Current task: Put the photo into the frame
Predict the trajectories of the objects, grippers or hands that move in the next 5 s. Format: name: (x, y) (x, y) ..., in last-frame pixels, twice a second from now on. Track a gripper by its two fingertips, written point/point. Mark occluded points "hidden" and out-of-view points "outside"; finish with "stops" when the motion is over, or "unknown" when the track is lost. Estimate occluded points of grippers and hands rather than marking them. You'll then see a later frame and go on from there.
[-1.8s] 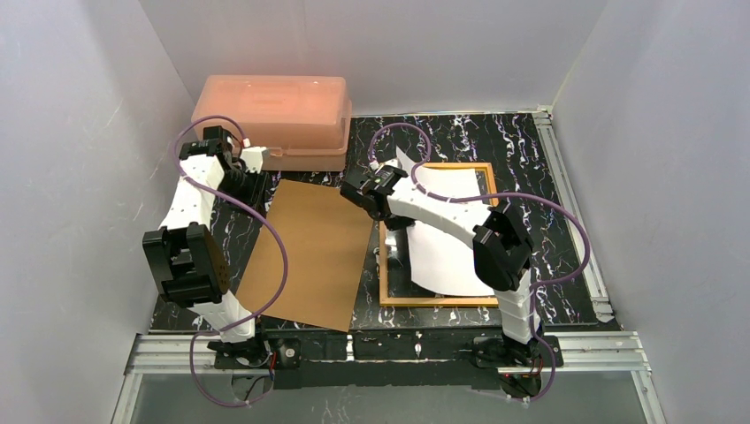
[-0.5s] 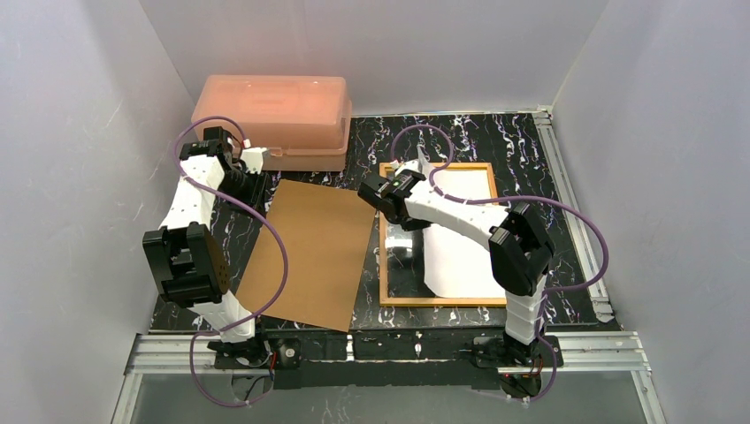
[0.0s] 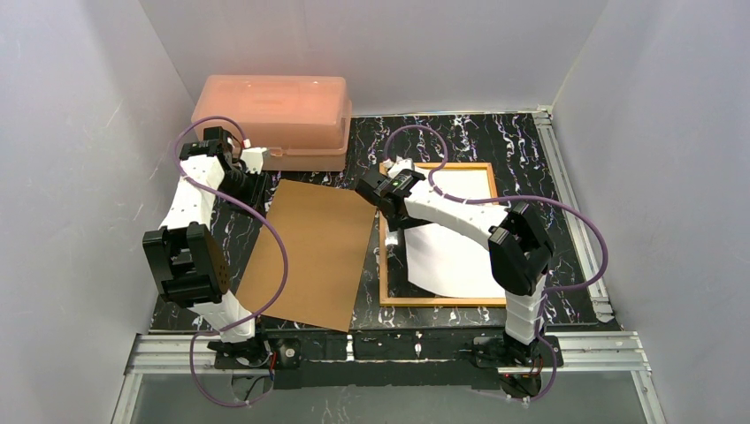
brown backing board: (309, 251) (309, 251) (309, 251) (309, 251) (309, 251) (309, 251) (309, 250) (312, 248) (312, 247) (333, 246) (342, 248)
left gripper: (260, 208)/(251, 208) (260, 208)/(251, 208) (244, 219)/(234, 219) (235, 230)/(226, 231) (240, 236)/(231, 236) (247, 239)/(239, 240) (256, 237)/(248, 238) (259, 235)/(252, 237) (262, 234)/(255, 235) (280, 233)/(273, 234) (288, 233)/(281, 234)
right gripper: (393, 230)/(408, 227) (381, 228)/(398, 225) (360, 236)/(383, 234) (343, 246)/(369, 245) (337, 252)/(367, 256) (333, 256)/(365, 263) (333, 254)/(365, 262) (336, 250)/(368, 260) (336, 242)/(369, 254) (360, 238)/(391, 254) (371, 239)/(400, 256)

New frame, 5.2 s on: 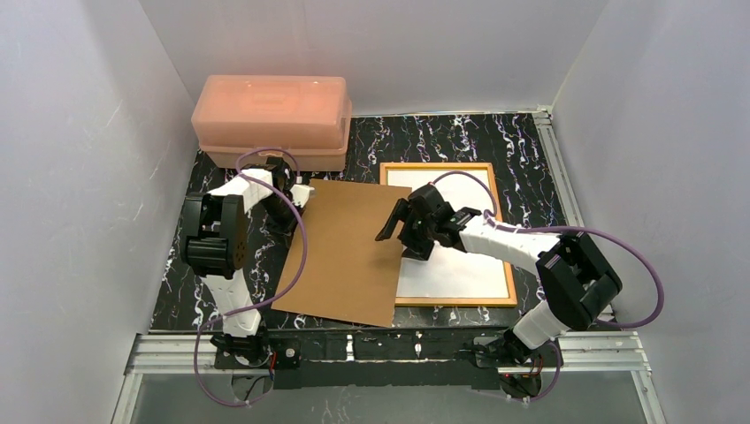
brown backing board: (346, 248) (346, 248) (346, 248) (346, 248) (346, 248) (344, 247) (342, 238) (339, 224) (320, 212) (313, 166) (305, 119)
left gripper: (292, 233)/(285, 234) (292, 233)/(285, 234) (292, 233)/(285, 234) (292, 233)/(285, 234) (292, 233)/(285, 234) (292, 233)/(285, 234) (295, 227)/(287, 227) (300, 215)/(290, 215) (294, 192)/(304, 222) (297, 217)/(285, 254) (303, 166)/(319, 235)
right gripper: (376, 240)/(404, 257) (381, 245)/(409, 257) (382, 249)/(406, 259) (382, 249)/(406, 259) (382, 250)/(405, 258) (383, 247)/(401, 255) (376, 235)/(390, 243) (364, 219)/(376, 225) (340, 212)/(351, 220) (326, 174)/(335, 187) (310, 139)/(318, 155)

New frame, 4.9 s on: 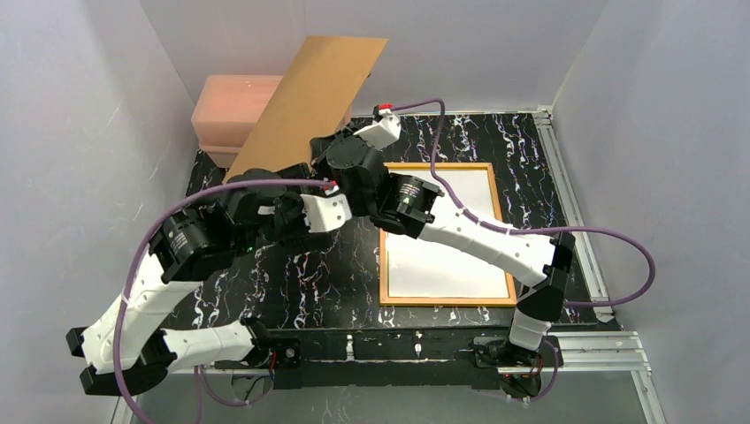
brown backing board: (306, 121) (300, 107) (298, 118) (331, 106) (321, 51) (303, 57) (314, 70) (314, 79) (324, 121) (338, 159) (354, 193)
left gripper: (307, 167)/(322, 244) (278, 157)/(298, 179) (266, 151)/(285, 172) (260, 152)/(278, 145) (249, 116)/(256, 122) (227, 118)/(236, 123) (231, 132)/(240, 138) (212, 136)/(224, 144) (208, 145)/(260, 176) (227, 144)/(276, 172) (251, 133)/(291, 139)
right gripper: (311, 142)/(319, 157) (308, 123)/(313, 145) (291, 131)/(304, 156) (330, 142)/(348, 173) (337, 132)/(357, 157) (342, 103)/(354, 110) (355, 93)/(363, 99) (376, 108)/(386, 111) (384, 147)/(393, 150) (388, 173)/(397, 176) (392, 197)/(401, 201)

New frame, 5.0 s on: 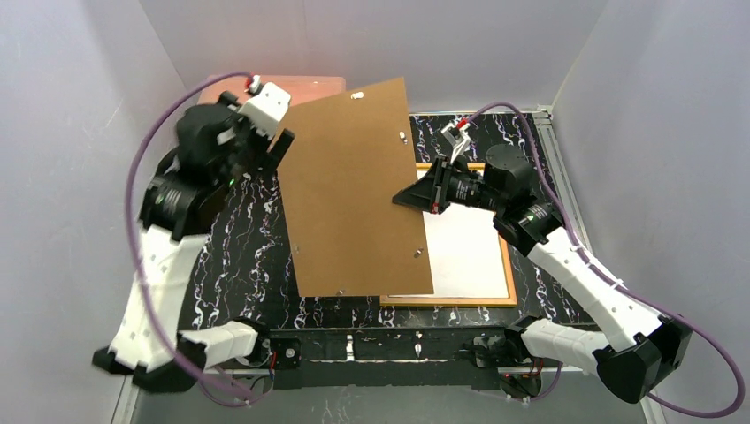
brown backing board: (355, 194) (357, 207) (351, 213) (344, 208) (342, 207) (345, 206) (353, 211) (375, 215) (424, 204) (437, 209) (442, 204)
left gripper: (253, 131)/(292, 134) (236, 158)/(260, 164) (230, 167)/(253, 175) (230, 168)/(255, 175) (233, 173)/(257, 178) (236, 177)/(261, 183) (238, 182)/(263, 189) (245, 189)/(268, 195) (266, 202)/(290, 209) (271, 203)/(294, 211) (271, 205)/(293, 215)
right gripper: (393, 199)/(401, 203) (395, 207)/(403, 211) (391, 212)/(399, 215) (389, 207)/(397, 211) (388, 207)/(396, 210) (388, 207)/(396, 211) (394, 211)/(402, 214) (413, 211)/(421, 213) (454, 196)/(463, 198) (465, 199)/(474, 201) (469, 193)/(477, 195)

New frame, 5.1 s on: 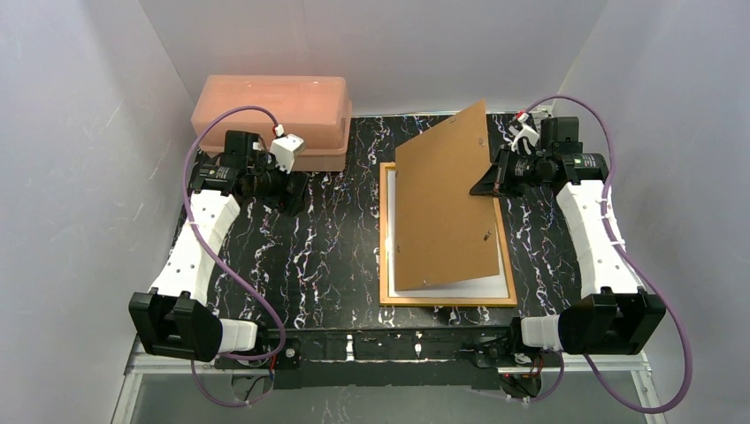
white photo sheet: (443, 232) (441, 235) (438, 237) (436, 240) (434, 241) (432, 242) (429, 242) (427, 242) (427, 242) (427, 242) hidden
brown backing board: (443, 203) (439, 209) (435, 216) (432, 222) (429, 223) (429, 227) (428, 233) (427, 236) stops
wooden picture frame: (442, 232) (440, 235) (437, 237) (435, 240) (434, 241) (432, 242) stops
left gripper: (271, 206)/(293, 216) (272, 208)/(294, 217) (273, 210)/(295, 219) (273, 212)/(296, 222) (274, 213)/(297, 223) (274, 213)/(298, 224) (274, 215)/(297, 225) (274, 216)/(296, 227) stops
right gripper: (470, 192)/(478, 193) (466, 198)/(475, 200) (463, 205)/(471, 207) (460, 210)/(468, 212) (458, 212)/(467, 213) (459, 216)/(475, 218) (455, 223)/(483, 226) (451, 227)/(486, 230) stops

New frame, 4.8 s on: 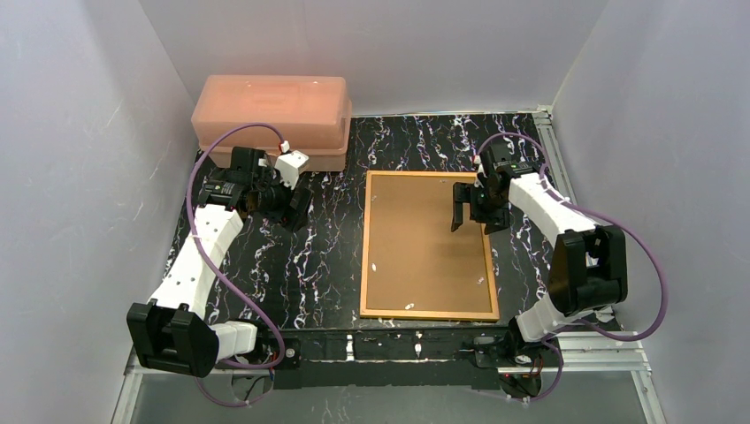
left gripper: (273, 220)/(296, 232) (276, 223)/(299, 235) (293, 231)/(315, 242) (321, 239)/(341, 248) (338, 248)/(353, 252) (350, 263)/(361, 260) stops
right gripper: (452, 231)/(486, 232) (452, 229)/(487, 231) (460, 219)/(493, 224) (438, 222)/(466, 230) (385, 250)/(406, 254) (369, 260)/(390, 262) (365, 265)/(385, 266) (362, 266)/(382, 266) stops

